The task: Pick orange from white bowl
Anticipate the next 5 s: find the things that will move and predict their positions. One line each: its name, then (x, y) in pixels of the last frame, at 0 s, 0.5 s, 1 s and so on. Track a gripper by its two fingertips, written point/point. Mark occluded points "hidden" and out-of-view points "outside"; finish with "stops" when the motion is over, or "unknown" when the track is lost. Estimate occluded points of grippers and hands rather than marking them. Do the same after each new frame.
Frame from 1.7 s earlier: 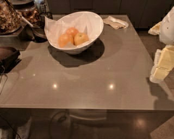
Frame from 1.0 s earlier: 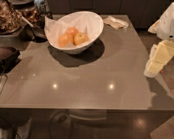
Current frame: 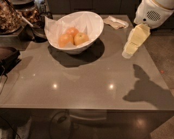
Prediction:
robot gripper with yellow fingers: (125, 56)/(135, 22) (116, 51)/(126, 19) (106, 46)/(117, 16) (97, 42)/(108, 13) (88, 38)/(99, 12) (82, 35)/(92, 11) (80, 35)/(90, 12) (79, 35)/(88, 13) (78, 37)/(87, 16) (78, 38)/(86, 18) (78, 39)/(86, 19)

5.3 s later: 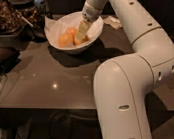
yellowish orange: (81, 40) (81, 40) (81, 40) (81, 40) (81, 40) (81, 40) (81, 40) (81, 39) (81, 39) (83, 35) (84, 31)
robot gripper with yellow fingers: (78, 39)/(86, 20) (78, 40)/(86, 22) (79, 41)/(86, 22) (78, 42)/(85, 24) (78, 44)/(84, 26) (78, 45)/(83, 29) (78, 46)/(82, 32) (78, 45)/(82, 35) (78, 45)/(81, 37) (79, 42)/(82, 34) (80, 39)/(83, 30)

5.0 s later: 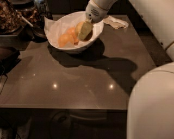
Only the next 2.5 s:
yellowish orange: (84, 31) (83, 32) (84, 34) (87, 37) (90, 41) (92, 43)
robot gripper with yellow fingers: (80, 39)/(83, 30) (79, 41)/(82, 31) (80, 43)/(84, 33) (82, 46)/(86, 35) (83, 50)/(87, 37) (84, 52)/(89, 39)

